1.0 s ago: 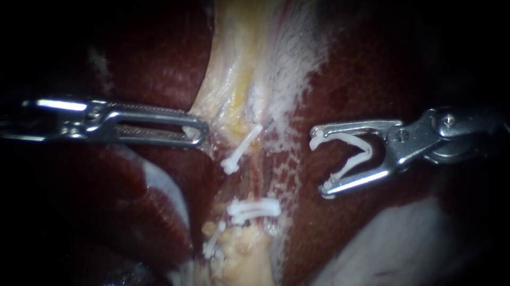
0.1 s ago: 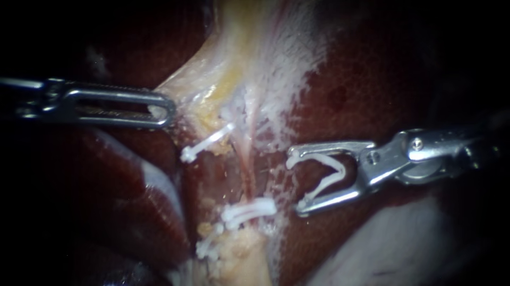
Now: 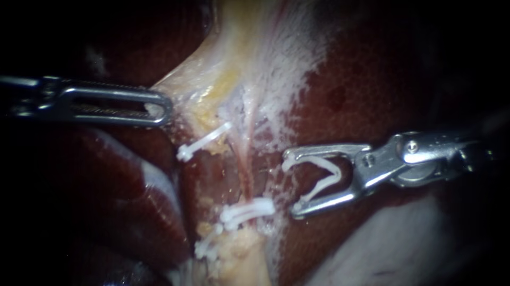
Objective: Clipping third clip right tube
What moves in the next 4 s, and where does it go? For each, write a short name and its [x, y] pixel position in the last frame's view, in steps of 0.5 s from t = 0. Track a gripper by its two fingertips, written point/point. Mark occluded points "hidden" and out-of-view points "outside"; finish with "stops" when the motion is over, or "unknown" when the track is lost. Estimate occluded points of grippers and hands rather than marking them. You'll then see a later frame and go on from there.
white surgical clip: [313, 176] [284, 181] [265, 184] [256, 185] [249, 185] [239, 193] [239, 193] [240, 189] [241, 186]
white surgical clip: [204, 142] [192, 144] [192, 146] stops
pair of white surgical clips: [246, 213] [240, 215] [232, 218] [228, 222] [228, 221] [229, 225] [229, 225] [236, 222] [241, 219]
pale yellow gallbladder: [222, 70] [214, 70] stops
thin reddish tube: [245, 176] [238, 177] [230, 178] [226, 179] [230, 179] [233, 180] [233, 180] [235, 179] [237, 178]
left gripper: [168, 106]/[171, 113] [157, 107]/[159, 114] [155, 110]/[157, 117] stops
right gripper: [284, 155]/[291, 214] [256, 160]/[261, 217] [237, 161]/[242, 218] [232, 164]/[233, 218] [222, 166]/[227, 215] [213, 178]/[219, 228] [213, 178]/[219, 226] [214, 181]/[216, 211] [214, 184]/[214, 199]

